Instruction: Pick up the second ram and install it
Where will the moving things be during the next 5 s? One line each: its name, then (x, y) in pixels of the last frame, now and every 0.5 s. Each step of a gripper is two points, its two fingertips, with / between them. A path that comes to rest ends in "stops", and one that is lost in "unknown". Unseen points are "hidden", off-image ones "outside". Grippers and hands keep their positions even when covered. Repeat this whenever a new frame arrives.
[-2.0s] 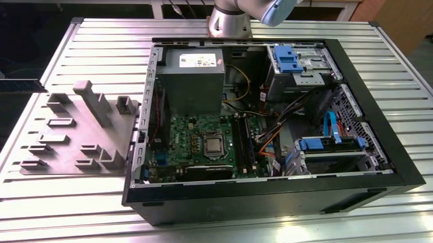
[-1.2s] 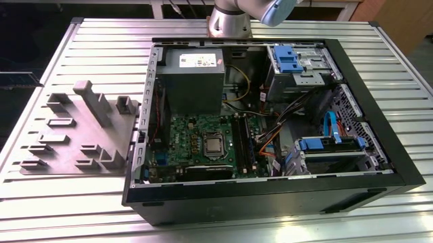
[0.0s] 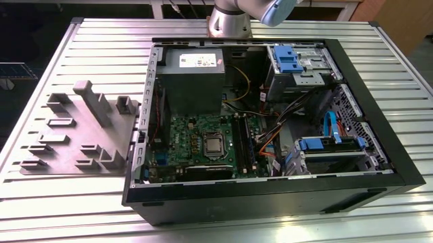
blue RAM stick: (0, 71) (1, 71) (2, 70) (18, 70) (35, 70) (51, 70) (65, 71) (78, 71) (91, 71) (103, 72) (109, 72)
gripper: outside outside outside (12, 78)/(11, 79) (29, 78)/(28, 79) (46, 78)/(46, 78) (63, 77)/(62, 78) (79, 77)/(79, 78) (93, 78)/(92, 78) (99, 78)/(99, 79) (105, 78)/(104, 79)

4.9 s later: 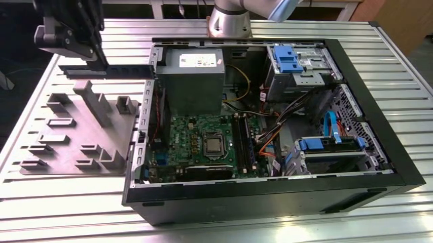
blue RAM stick: (108, 72) (117, 72) (129, 72) (142, 73) (156, 74) (170, 76) (185, 77) (199, 79) (208, 82) (217, 86) (219, 89)
gripper: (103, 78)/(103, 79) (112, 78)/(111, 79) (122, 78)/(122, 79) (136, 79)/(136, 79) (151, 79)/(151, 80) (166, 79)/(166, 80) (181, 80)/(181, 80) (195, 82)/(195, 83) (207, 86)/(207, 87) (213, 90)/(213, 90) (213, 93)/(213, 94)

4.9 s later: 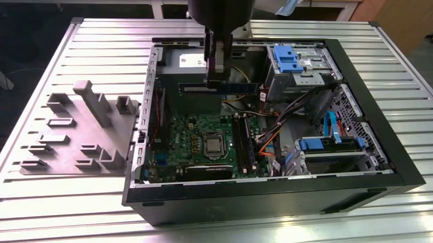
blue RAM stick: (219, 88) (218, 92) (218, 96) (218, 99) (218, 102) (218, 104) (217, 106) (217, 109) (216, 112) (216, 114) (216, 116)
gripper: (213, 93)/(213, 93) (213, 96)/(213, 97) (213, 100)/(213, 100) (213, 103)/(213, 103) (213, 106)/(213, 107) (213, 107)/(213, 108) (213, 110)/(213, 110) (213, 113)/(213, 113) (213, 116)/(213, 116) (212, 117)/(212, 118) (212, 119)/(212, 120)

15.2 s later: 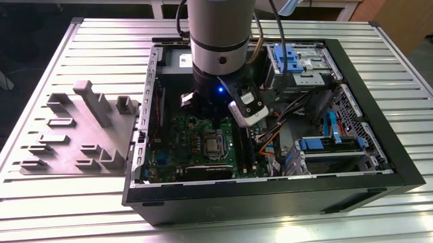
blue RAM stick: (217, 131) (222, 131) (228, 131) (233, 131) (237, 132) (237, 132) (237, 132) (239, 133) (242, 135) stops
gripper: (217, 131)/(216, 131) (219, 131)/(218, 131) (227, 131)/(226, 131) (232, 131)/(231, 131) (232, 131)/(231, 131) (232, 131)/(231, 131) (232, 131)/(231, 131) (235, 131)/(235, 132) (239, 132)/(239, 132) stops

